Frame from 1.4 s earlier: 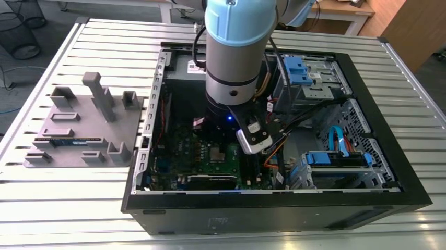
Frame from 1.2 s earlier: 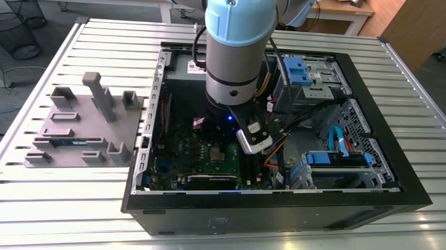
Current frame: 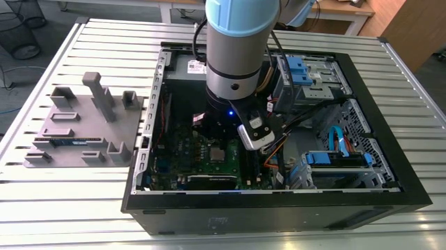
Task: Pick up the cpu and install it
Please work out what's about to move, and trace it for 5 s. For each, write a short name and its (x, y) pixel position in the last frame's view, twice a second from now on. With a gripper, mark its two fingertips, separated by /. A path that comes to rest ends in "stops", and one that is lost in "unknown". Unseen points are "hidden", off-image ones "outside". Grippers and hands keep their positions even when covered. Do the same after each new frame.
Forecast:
gripper: (226, 149)/(226, 149) (227, 149)/(227, 149) (229, 148)/(229, 148) (231, 148)/(230, 148) (231, 148)/(231, 148) (231, 148)/(231, 148) (231, 148)/(231, 148) (232, 148)/(232, 148) (233, 148)/(233, 148) stops

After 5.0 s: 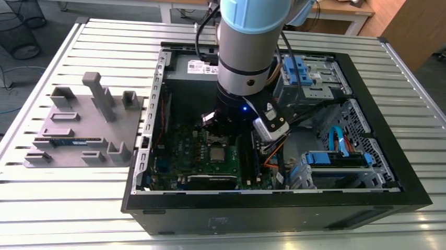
gripper: (234, 144)/(234, 144) (234, 144)/(234, 144) (235, 143)/(234, 143) (235, 141)/(234, 141) (235, 138)/(235, 138) stops

